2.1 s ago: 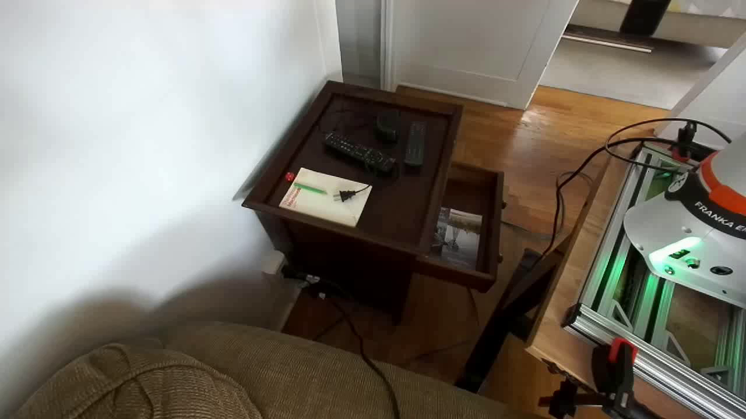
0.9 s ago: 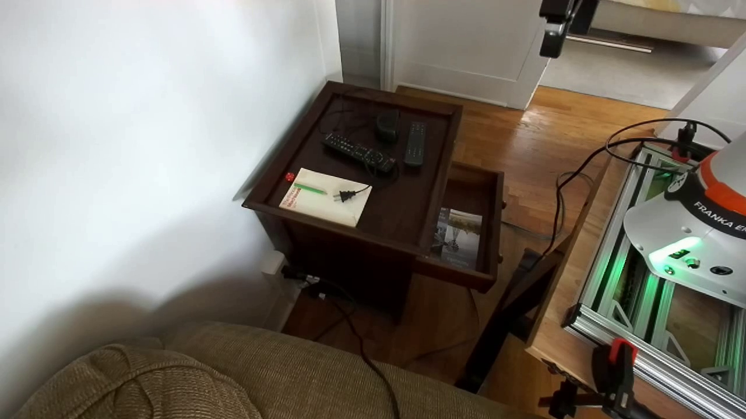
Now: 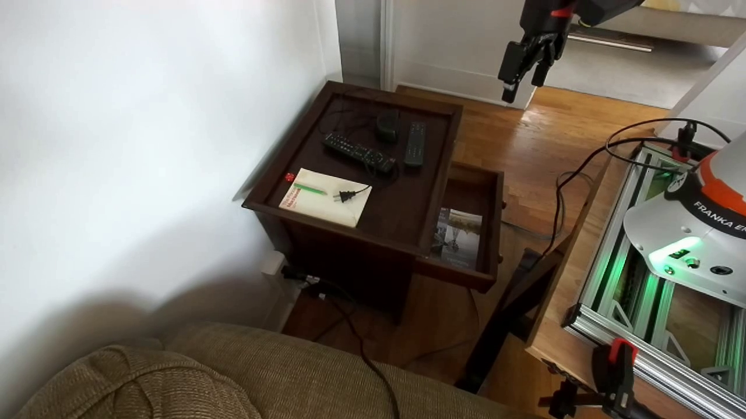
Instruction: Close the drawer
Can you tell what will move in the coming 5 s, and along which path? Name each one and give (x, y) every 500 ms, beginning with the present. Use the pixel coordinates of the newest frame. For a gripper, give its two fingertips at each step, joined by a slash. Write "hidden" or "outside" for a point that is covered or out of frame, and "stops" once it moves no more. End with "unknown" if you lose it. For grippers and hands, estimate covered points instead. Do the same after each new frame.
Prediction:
gripper: (535, 85)/(508, 101) (533, 81)/(507, 97) (523, 83)/(497, 99) (523, 110)/(500, 130) (533, 127)/(509, 147) (551, 142)/(528, 162) (550, 143)/(528, 164) (546, 159)/(530, 176) (536, 175)/(530, 181) (528, 187)/(528, 187) (522, 192)/(521, 193)

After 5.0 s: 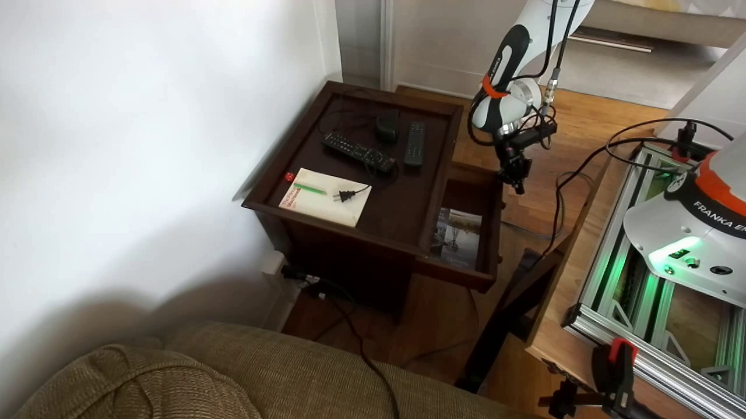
dark wooden drawer: (449, 223) (449, 223) (447, 223) (446, 223) (442, 222) (434, 220) (425, 218) stops
gripper: (522, 192)/(521, 193) (517, 191)/(516, 191) (508, 188)/(508, 188) (508, 191)/(508, 191) (503, 202)/(503, 202) (488, 199)/(488, 199) (455, 192)/(454, 192) (455, 200)/(455, 200) (476, 199)/(475, 199) (497, 199)/(496, 199) (485, 213)/(485, 213)

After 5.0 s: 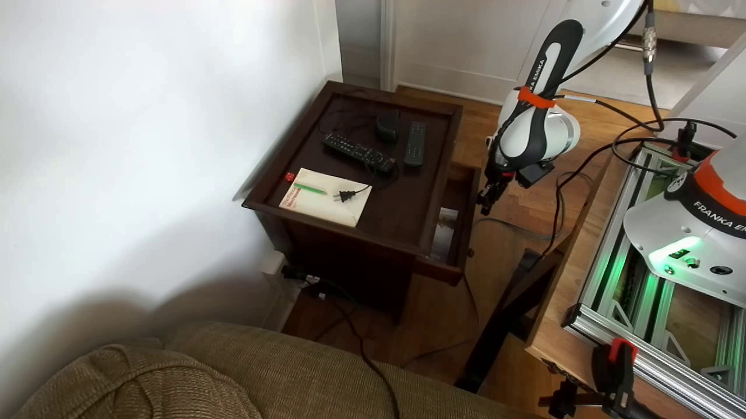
dark wooden drawer: (423, 218) (423, 218) (419, 217) (406, 215) (390, 212) (390, 212) hidden hidden hidden hidden hidden
gripper: (485, 213)/(485, 213) (475, 215)/(475, 216) (472, 215)/(472, 215) (458, 212)/(458, 212) (439, 210)/(439, 210) (438, 209)/(438, 209) (431, 206)/(431, 206) (431, 205)/(431, 205) (436, 193)/(436, 193) (454, 180)/(454, 181) (475, 181)/(475, 181)

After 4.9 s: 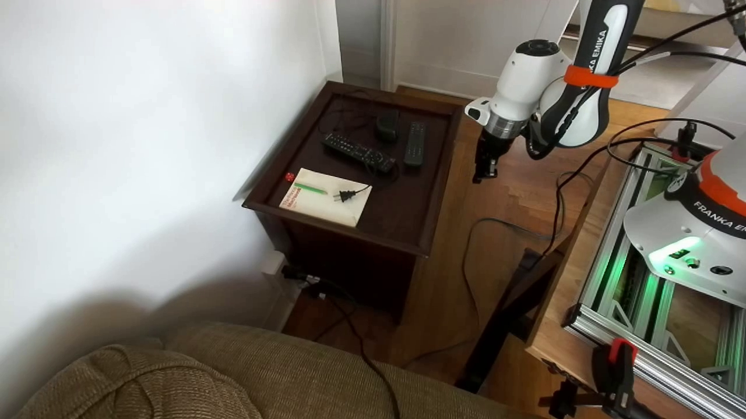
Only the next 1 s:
gripper: (475, 182)/(475, 182) (478, 172)/(480, 180) (463, 141)/(467, 161)

